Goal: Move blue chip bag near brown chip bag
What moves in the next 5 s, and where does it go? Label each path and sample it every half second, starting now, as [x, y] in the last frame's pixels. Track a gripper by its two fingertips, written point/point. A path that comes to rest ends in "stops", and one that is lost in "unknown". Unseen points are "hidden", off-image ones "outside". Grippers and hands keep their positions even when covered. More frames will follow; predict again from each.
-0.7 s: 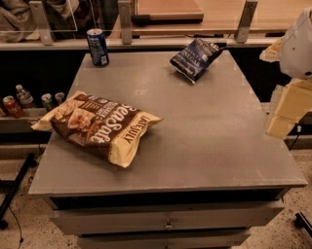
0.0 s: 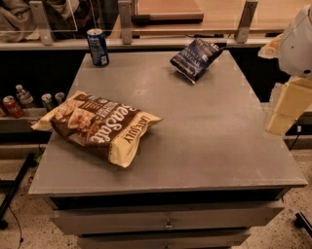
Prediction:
robot gripper: [274, 134]/[268, 126] [257, 118]/[253, 111] [244, 109]/[241, 102] [236, 103]/[233, 95] [234, 93]/[230, 84] [238, 70]/[230, 62] [237, 60]/[225, 51] [235, 56]/[219, 47] [231, 58]/[210, 48] [225, 60]/[202, 50] [219, 64]/[194, 52]

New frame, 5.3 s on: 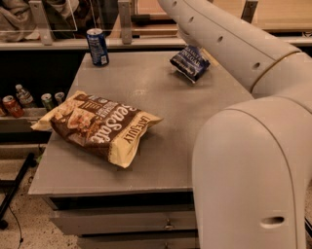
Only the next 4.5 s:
blue chip bag: [196, 59] [197, 61] [197, 62] [198, 59] [201, 50] [202, 45] [195, 47] [184, 53] [170, 58] [157, 62]
robot gripper: [215, 66]/[191, 54] [209, 67]/[191, 58] [203, 66]/[191, 59] [201, 62]/[192, 56] [202, 53]/[194, 46] [202, 49]/[192, 41] [197, 51]/[186, 43] [190, 57]/[177, 49] [180, 62]/[165, 53] [168, 65]/[152, 57]

